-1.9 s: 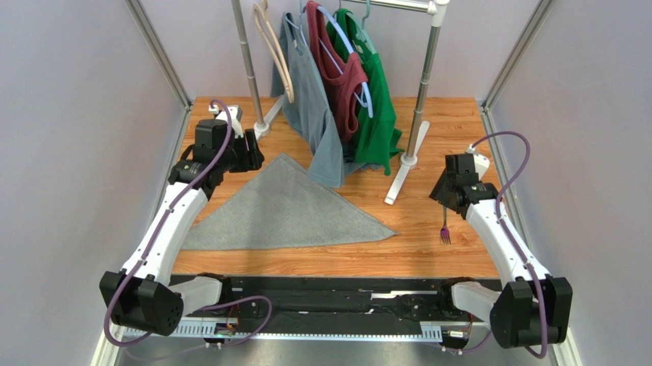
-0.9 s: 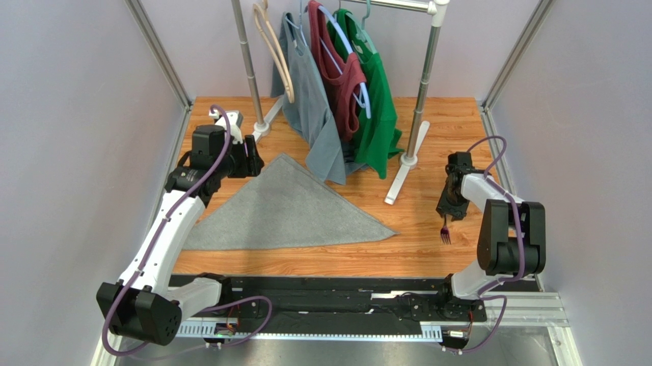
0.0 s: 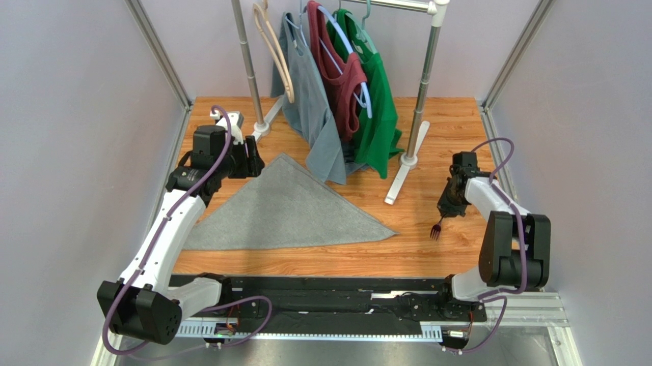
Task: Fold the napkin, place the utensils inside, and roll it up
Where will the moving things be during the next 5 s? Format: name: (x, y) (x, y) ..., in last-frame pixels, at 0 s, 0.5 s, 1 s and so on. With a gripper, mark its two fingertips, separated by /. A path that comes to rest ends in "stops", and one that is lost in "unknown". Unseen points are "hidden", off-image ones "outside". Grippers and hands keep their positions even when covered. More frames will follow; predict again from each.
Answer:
iridescent purple fork: (445, 211) (416, 206) (350, 221) (316, 238) (301, 238) hidden hidden hidden (288, 234) stops
green shirt on hanger: (370, 98) (370, 98) (358, 104) (354, 104) (357, 104) (365, 100) stops
maroon tank top on hanger: (338, 73) (338, 73) (334, 68) (331, 61) (331, 64) (334, 70) stops
robot's left gripper: (247, 164)/(264, 164) (247, 164)/(264, 164) (247, 164)/(264, 163) (230, 164)/(248, 162) (219, 164)/(236, 160) stops
robot's right gripper: (444, 214)/(444, 214) (414, 207)/(414, 207) (344, 223)/(344, 223) (313, 238)/(313, 238) (299, 239)/(299, 239) (292, 235)/(292, 234) (288, 236)/(288, 236) (290, 236)/(290, 236) (290, 233)/(290, 233) (289, 235)/(290, 230) (295, 223)/(298, 214)

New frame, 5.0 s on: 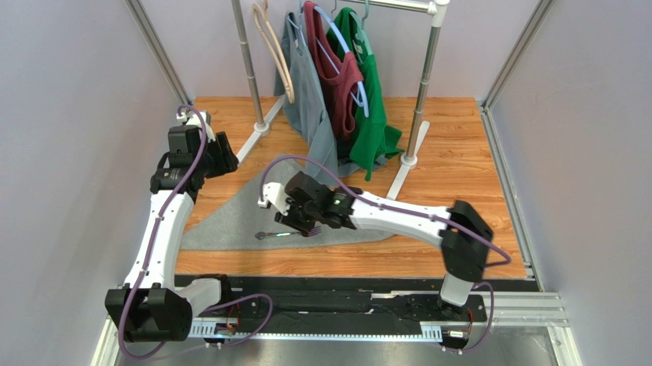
robot's right gripper: (293, 225)/(295, 216) (362, 214)/(374, 212) (386, 221)/(397, 225) (388, 232)/(399, 237) (391, 233)/(401, 238) (391, 228)/(398, 232) (398, 228)/(398, 228) (391, 209)/(391, 209) (339, 213)/(339, 213) (315, 201)/(315, 201) (291, 209)/(291, 209)

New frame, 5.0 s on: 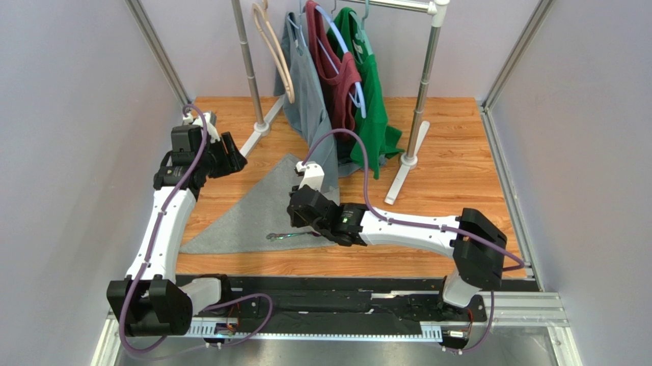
robot's left gripper: (230, 165)/(245, 160) (230, 165)/(245, 160) (230, 165)/(245, 160) (230, 165)/(246, 160) (231, 165)/(246, 161) (219, 171)/(235, 165) (182, 232)/(188, 218) (174, 264)/(174, 251) (175, 258)/(175, 248) (177, 258)/(177, 248) (177, 252)/(177, 252)
robot's right gripper: (290, 209)/(290, 209) (276, 211)/(276, 211) (269, 220)/(269, 220) (266, 230)/(266, 230) (253, 242)/(268, 235) (275, 222)/(290, 216) (333, 178)/(348, 177) (338, 184)/(352, 184) (341, 185)/(355, 185) (343, 189)/(357, 189) (345, 192)/(359, 192)

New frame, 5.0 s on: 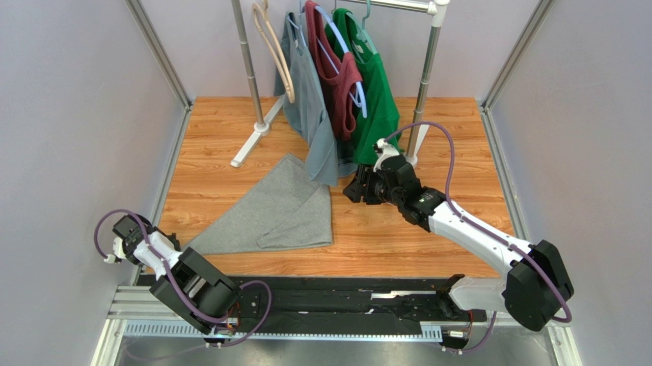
grey napkin: (273, 212) (274, 212) (277, 212) (281, 210) (287, 209) (292, 207) stops
robot's left gripper: (177, 252)/(177, 252) (178, 243)/(178, 243) (194, 225)/(194, 225) (217, 204)/(217, 204) (258, 197)/(258, 197) (300, 203)/(300, 203) (326, 204)/(326, 204) (331, 215)/(331, 215) (328, 222)/(328, 222) (315, 224)/(337, 236) (260, 213)/(286, 212)
robot's right gripper: (345, 191)/(359, 191) (345, 192)/(359, 192) (346, 194)/(359, 194) (346, 195)/(359, 196) (348, 202)/(362, 202) (350, 205)/(364, 206) (351, 205)/(365, 206) (352, 206)/(366, 207) (352, 206)/(366, 207) (351, 208)/(365, 209) (332, 218)/(345, 218)

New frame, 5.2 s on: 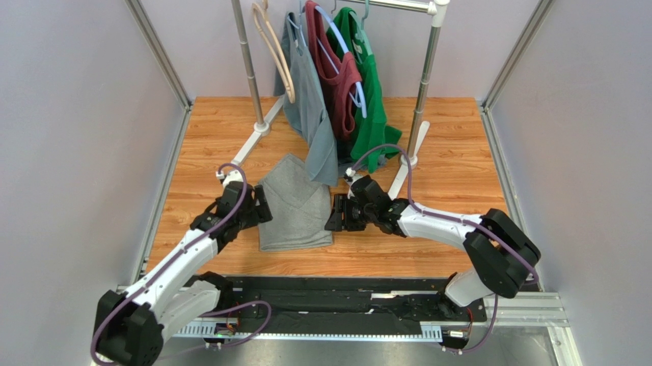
grey napkin: (294, 206) (294, 206) (294, 206) (294, 206) (293, 206) (293, 206) (293, 206) (294, 206) (295, 206) (299, 206) (312, 211)
robot's left gripper: (243, 218)/(268, 210) (244, 194)/(266, 186) (248, 186)/(266, 180) (256, 185)/(259, 185) (259, 183)/(259, 183) (252, 186)/(267, 181) (243, 186)/(264, 179) (251, 225)/(268, 216) (258, 220)/(274, 211) (261, 221)/(278, 214) (271, 212)/(291, 212)
robot's right gripper: (326, 227)/(338, 227) (325, 234)/(326, 234) (323, 236)/(323, 236) (325, 234)/(325, 234) (325, 234)/(326, 234) (324, 233)/(337, 232) (323, 230)/(340, 229) (322, 236)/(334, 236) (323, 235)/(328, 235) (328, 236)/(329, 236) (349, 238)/(350, 238)

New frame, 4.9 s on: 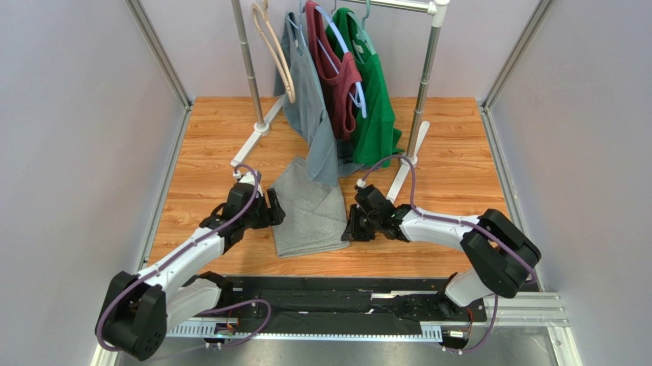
grey napkin: (309, 209) (319, 214) (323, 217) (323, 217) (323, 217) (323, 217) (324, 217) (323, 220) stops
robot's left gripper: (265, 217)/(284, 214) (294, 214)/(311, 221) (322, 226)/(335, 240) (337, 233)/(348, 251) (344, 237)/(354, 256) (343, 235)/(354, 254) (346, 236)/(354, 248) (349, 241)/(351, 244) (346, 243)/(348, 245) (345, 244)/(346, 245) (339, 249)/(340, 249)
robot's right gripper: (343, 238)/(344, 238) (358, 241)/(359, 241) (362, 238)/(363, 238) (362, 234)/(363, 235) (363, 234)/(363, 235) (362, 233)/(363, 234) (362, 234)/(363, 234) (362, 231)/(365, 233) (371, 217)/(381, 224) (362, 220)/(371, 217) (344, 247)/(352, 236)

